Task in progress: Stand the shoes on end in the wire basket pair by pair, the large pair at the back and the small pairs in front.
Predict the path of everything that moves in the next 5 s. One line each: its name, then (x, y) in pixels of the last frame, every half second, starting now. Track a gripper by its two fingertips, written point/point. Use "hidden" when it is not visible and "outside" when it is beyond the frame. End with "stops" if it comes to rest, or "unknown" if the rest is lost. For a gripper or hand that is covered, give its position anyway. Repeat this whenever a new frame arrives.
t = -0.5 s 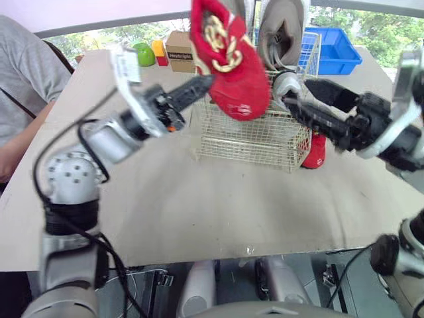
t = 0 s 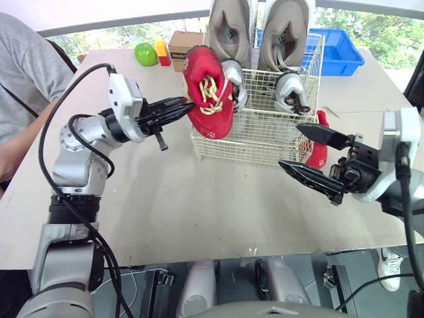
small red shoe: (208, 91) (215, 102) (222, 113) (229, 123) (229, 123) (221, 124) (211, 124) (207, 124) stops
small red shoe: (313, 140) (313, 140) (313, 140) (313, 140) (313, 140) (313, 140) (313, 140) (313, 140) (310, 140) (324, 141) (308, 98)
left gripper: (190, 99)/(195, 104) (191, 108)/(199, 118) (191, 117)/(203, 132) (192, 126)/(207, 146) (210, 118)/(227, 138) (207, 119)/(220, 132) (200, 123)/(205, 127) (174, 137)/(192, 137) (212, 161)/(230, 176) (233, 169)/(250, 192) (232, 162)/(249, 183)
right gripper: (295, 126)/(278, 162) (301, 128)/(280, 159) (306, 130)/(283, 157) (311, 133)/(286, 154) (295, 135)/(275, 166) (287, 139)/(268, 171) (279, 141)/(260, 173) (299, 140)/(279, 164) (314, 138)/(305, 148) (332, 138)/(329, 141) (320, 101)/(315, 107)

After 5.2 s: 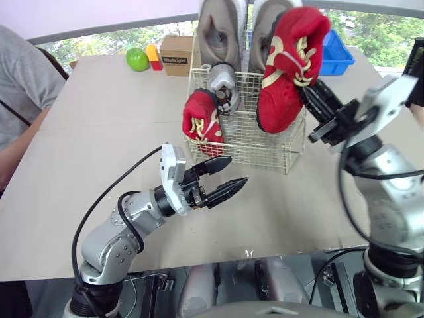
small red shoe: (291, 69) (295, 121) (282, 137) (260, 131) (250, 132) (254, 132) (264, 132) (285, 134) (284, 133) (297, 136) (286, 136)
left gripper: (232, 158)/(248, 178) (221, 164)/(236, 182) (218, 164)/(234, 183) (220, 164)/(236, 184) (219, 168)/(235, 187) (218, 168)/(235, 187) (218, 168)/(235, 186) (221, 163)/(237, 181) (221, 164)/(237, 182) (213, 162)/(231, 177) (201, 172)/(219, 188)
right gripper: (306, 77)/(298, 85) (303, 131)/(297, 137) (292, 144)/(287, 150) (285, 135)/(273, 148) (275, 129)/(256, 152) (261, 120)/(247, 141) (275, 121)/(268, 132) (301, 130)/(295, 137) (298, 129)/(292, 138) (330, 133)/(307, 148) (339, 162)/(319, 184)

